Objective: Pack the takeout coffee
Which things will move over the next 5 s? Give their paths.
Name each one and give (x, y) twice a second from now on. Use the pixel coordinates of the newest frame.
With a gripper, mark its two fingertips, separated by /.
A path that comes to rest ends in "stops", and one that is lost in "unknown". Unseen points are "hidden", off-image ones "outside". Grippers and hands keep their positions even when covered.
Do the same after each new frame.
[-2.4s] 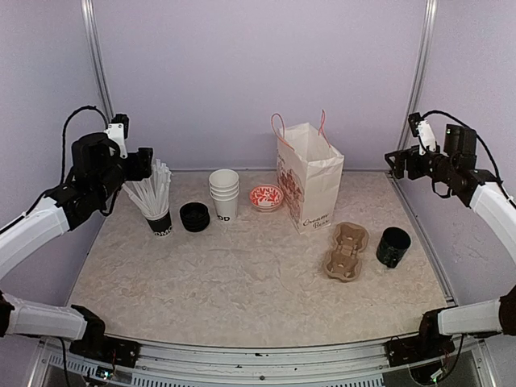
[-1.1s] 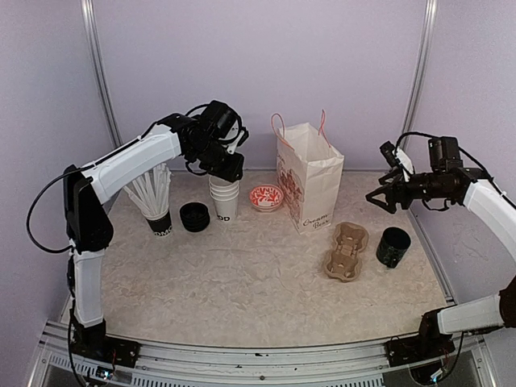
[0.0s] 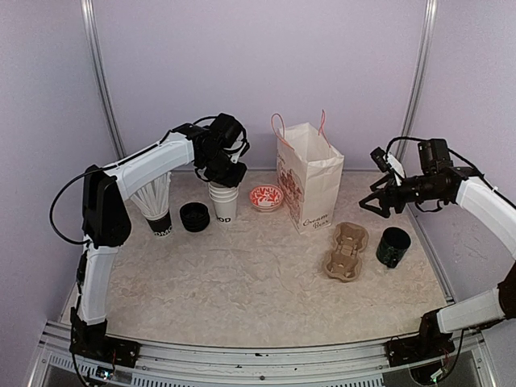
stack of white paper cups: (225, 200) (243, 228) (260, 251) (264, 252) (264, 251) (264, 251) (264, 251) (264, 251) (257, 239) (248, 226) (234, 205)
single white paper cup: (224, 192) (243, 219) (259, 234) (253, 212) (238, 234) (245, 271) (252, 282) stops
robot's left gripper: (236, 185)/(237, 185) (252, 189)/(252, 189) (269, 222)/(270, 223) (277, 194)/(278, 195) (233, 237)/(233, 238) (253, 268)/(254, 269) (262, 282)/(268, 289) (264, 189)/(279, 197) (245, 224)/(258, 231) (250, 230)/(251, 231) (215, 184)/(215, 184)
robot's right gripper: (360, 204)/(371, 189) (326, 213)/(330, 199) (294, 227)/(302, 221) (296, 225)/(303, 219) (313, 230)/(312, 211) (321, 232)/(319, 210) (321, 232)/(321, 210) (326, 223)/(326, 200) (330, 219)/(332, 197) stops

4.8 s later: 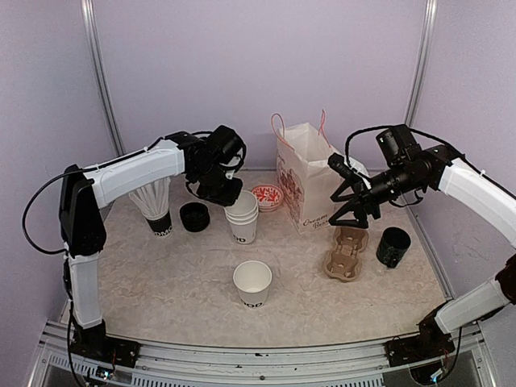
stack of white paper cups: (243, 217) (229, 195) (229, 192) stops
robot's left gripper: (229, 203)/(230, 203) (213, 180)/(214, 180) (213, 174)/(222, 176) (200, 193)/(215, 199) (196, 211)/(209, 218) (201, 212)/(210, 217) (197, 213)/(206, 219) (196, 212)/(204, 217) (200, 219)/(204, 222) stops
robot's right gripper: (331, 221)/(333, 199) (330, 221)/(333, 198) (330, 223)/(333, 201) (331, 228)/(334, 206) stops

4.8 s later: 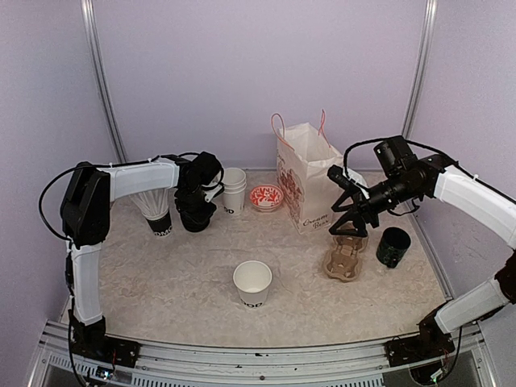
black cup lid: (194, 214) (200, 203) (230, 161) (261, 153) (259, 140) (261, 138) (263, 141) (263, 143) (266, 151) (281, 175) (290, 206)
robot's left gripper: (198, 219)/(203, 222) (199, 217)/(202, 219) (239, 157)/(241, 158) (264, 159)/(265, 159) (256, 136)/(256, 136) (259, 138)/(258, 137) (260, 138)/(260, 138) (263, 141)/(263, 141) (265, 145)/(264, 144) (235, 184)/(243, 183) (214, 264)/(218, 264)
robot's right gripper: (331, 231)/(334, 209) (331, 231)/(334, 210) (328, 207)/(328, 186) (303, 161)/(303, 150) (282, 149)/(280, 140) (271, 151)/(267, 141) (270, 149)/(264, 141) (268, 147)/(262, 143) (267, 151)/(262, 148) (287, 180)/(287, 168) (295, 217)/(292, 197)

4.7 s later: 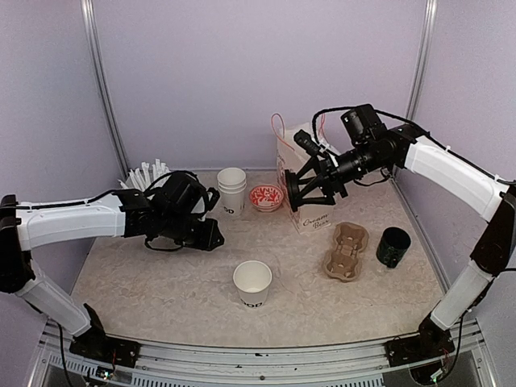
single white paper cup: (252, 283) (260, 282) (267, 281) (269, 281) stops
black cup lid: (292, 190) (288, 221) (285, 248) (283, 253) (280, 259) (278, 265) (274, 271) stops
robot's left gripper: (218, 240)/(223, 241) (226, 286)/(229, 287) (251, 291)/(254, 291) (241, 283)/(252, 285) (240, 283)/(250, 284) (241, 283)/(252, 285) (247, 282)/(257, 283) (238, 285)/(250, 286) (233, 253)/(247, 253) (247, 266)/(261, 267) (251, 270)/(262, 270)
robot's right gripper: (295, 201)/(293, 184) (293, 236)/(288, 215) (293, 262)/(286, 239) (290, 272)/(284, 250) (287, 274)/(280, 252) (286, 276)/(280, 253) (281, 283)/(275, 257) (282, 279)/(276, 250) (299, 253)/(302, 233) (290, 265)/(292, 252) (287, 269)/(289, 262)

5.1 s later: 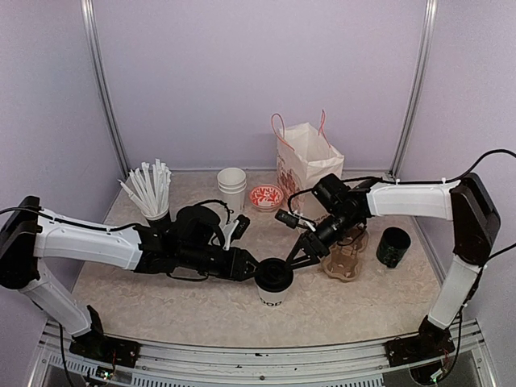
single white paper cup: (272, 284) (272, 284) (272, 284) (272, 285) (272, 286) (272, 286) (272, 286) (272, 286) (272, 288) (272, 289) (264, 257)
black cup lid: (273, 274) (272, 275) (272, 275) (272, 276) (273, 277) (273, 277) (273, 277) (272, 277) (272, 278) (272, 280) (264, 247)
robot's left gripper: (253, 270)/(262, 271) (254, 270)/(261, 269) (253, 266)/(263, 266) (250, 261)/(262, 263) (245, 273)/(255, 274) (248, 272)/(258, 273) (247, 255)/(261, 258) (216, 165)/(246, 172) (197, 149)/(227, 149) (195, 156)/(223, 156) (190, 156)/(215, 155)
robot's right gripper: (286, 269)/(288, 263) (283, 270)/(285, 268) (283, 271)/(285, 267) (289, 269)/(291, 261) (291, 273)/(294, 265) (291, 275)/(295, 269) (289, 265)/(292, 252) (290, 269)/(280, 237) (282, 291)/(270, 259) (278, 292)/(269, 265) (260, 264)/(257, 240)

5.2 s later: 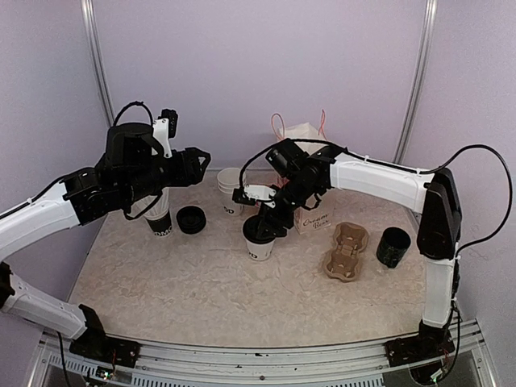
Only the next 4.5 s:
stack of white paper cups: (232, 192) (232, 192) (232, 192) (232, 192) (232, 192) (233, 192) (231, 181) (227, 170) (227, 178) (229, 187)
single white paper cup: (259, 240) (256, 218) (257, 220) stops
black cup lid: (259, 230) (256, 207) (257, 210) stops
robot's left gripper: (184, 159)/(208, 157) (189, 163)/(213, 161) (198, 156)/(214, 154) (211, 162)/(224, 161) (212, 174)/(222, 173) (217, 177)/(221, 177) (218, 176)/(219, 176) (210, 163)/(211, 163) (214, 161)/(215, 160) (212, 164)/(213, 164)
robot's right gripper: (259, 237)/(262, 216) (252, 213)/(260, 195) (253, 218)/(263, 198) (284, 228)/(286, 202) (293, 253)/(293, 229) (293, 253)/(292, 230) (292, 253)/(291, 230) (291, 250)/(290, 227) (285, 238)/(287, 215) (283, 236)/(286, 214)

